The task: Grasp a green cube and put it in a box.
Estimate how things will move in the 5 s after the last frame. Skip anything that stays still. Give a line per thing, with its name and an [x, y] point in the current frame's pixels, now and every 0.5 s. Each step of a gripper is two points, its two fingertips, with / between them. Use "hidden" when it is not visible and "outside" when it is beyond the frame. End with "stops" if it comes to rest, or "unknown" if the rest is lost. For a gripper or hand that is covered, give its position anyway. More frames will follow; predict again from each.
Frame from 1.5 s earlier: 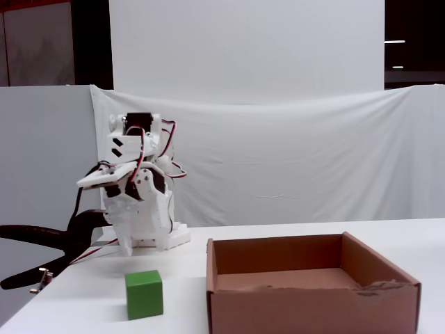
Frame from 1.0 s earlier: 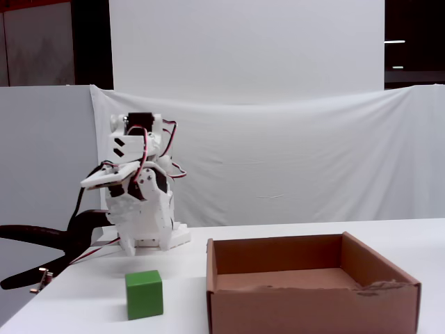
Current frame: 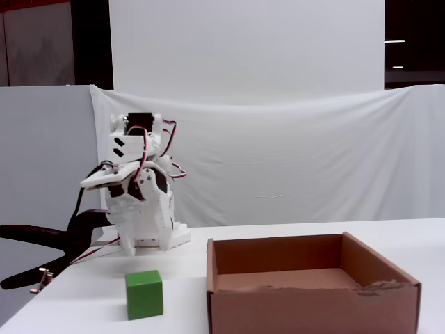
green cube: [144, 295] [144, 295] [144, 295] [144, 295] [144, 295] [144, 295] [144, 295] [144, 295] [141, 295] [137, 295] [151, 265]
gripper: [127, 278]/[138, 278] [116, 254]/[128, 252] [111, 271]/[128, 272] [111, 272]/[139, 273] [102, 299]/[133, 300] [105, 308]/[139, 307] [102, 327]/[137, 326] outside outside outside [116, 304]/[127, 303]

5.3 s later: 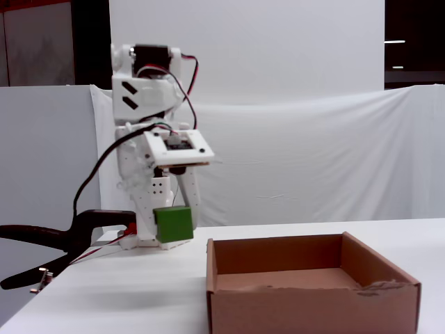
green cube: [173, 224] [217, 223] [250, 235] [263, 257] [265, 264] [264, 270] stops
gripper: [148, 257]/[158, 256] [207, 227]/[216, 225] [239, 275]/[249, 273] [263, 289]/[271, 287] [263, 301]/[272, 298] [263, 311]/[273, 308] [212, 257]/[229, 254] [124, 258]/[136, 259] [111, 280]/[119, 281] [103, 278]/[109, 279] [103, 278]/[109, 279]

